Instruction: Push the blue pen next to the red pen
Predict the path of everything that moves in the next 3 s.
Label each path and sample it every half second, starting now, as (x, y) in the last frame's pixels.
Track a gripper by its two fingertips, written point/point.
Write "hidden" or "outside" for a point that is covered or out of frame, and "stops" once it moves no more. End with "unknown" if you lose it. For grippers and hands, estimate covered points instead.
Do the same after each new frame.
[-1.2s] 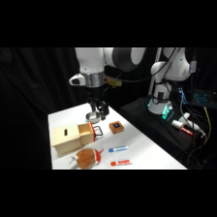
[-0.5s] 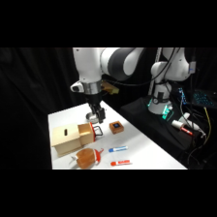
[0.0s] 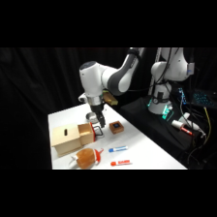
blue marker pen: (119, 149) (119, 149) (119, 149) (119, 149) (120, 151) (122, 156) (123, 158)
robot gripper: (103, 127)/(101, 124) (108, 135)/(107, 134) (110, 140)/(109, 139) (113, 144)/(112, 143) (120, 151)/(119, 150) (125, 156)/(124, 155) (127, 158)/(126, 157)

